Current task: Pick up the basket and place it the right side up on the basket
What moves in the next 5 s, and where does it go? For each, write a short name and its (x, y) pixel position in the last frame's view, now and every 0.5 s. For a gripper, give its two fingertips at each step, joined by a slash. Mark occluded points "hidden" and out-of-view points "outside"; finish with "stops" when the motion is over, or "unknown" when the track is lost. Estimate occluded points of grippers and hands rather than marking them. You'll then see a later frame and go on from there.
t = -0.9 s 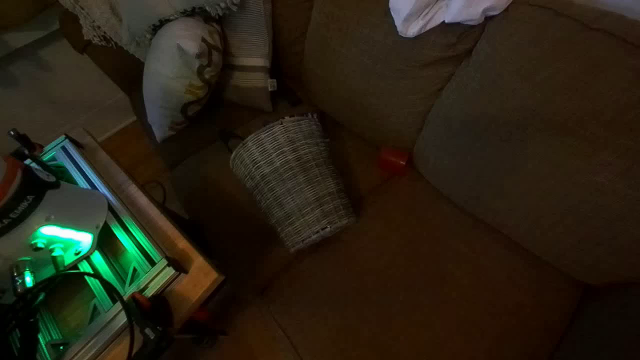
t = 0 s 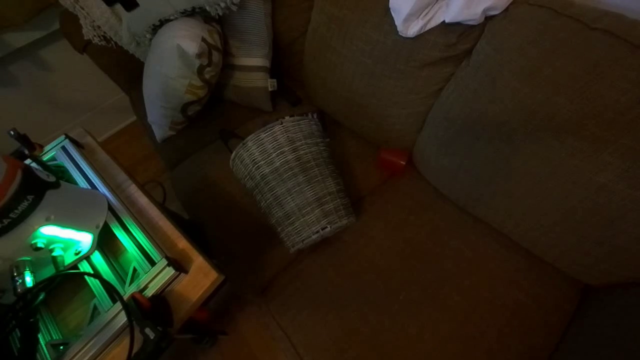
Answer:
woven wicker basket: (294, 180) (294, 180) (294, 180) (294, 180) (294, 181) (295, 182) (296, 184) (298, 183) (298, 173) (302, 157) (311, 140)
gripper: (135, 7)/(117, 3) (208, 73)/(199, 72) (234, 100)/(233, 104) (238, 105)/(239, 106) (255, 120)/(258, 117) (269, 134)/(274, 136) (279, 159)/(284, 162) (287, 154)/(288, 154) (288, 152)/(288, 151) (283, 158)/(282, 154) (275, 182)/(275, 176)

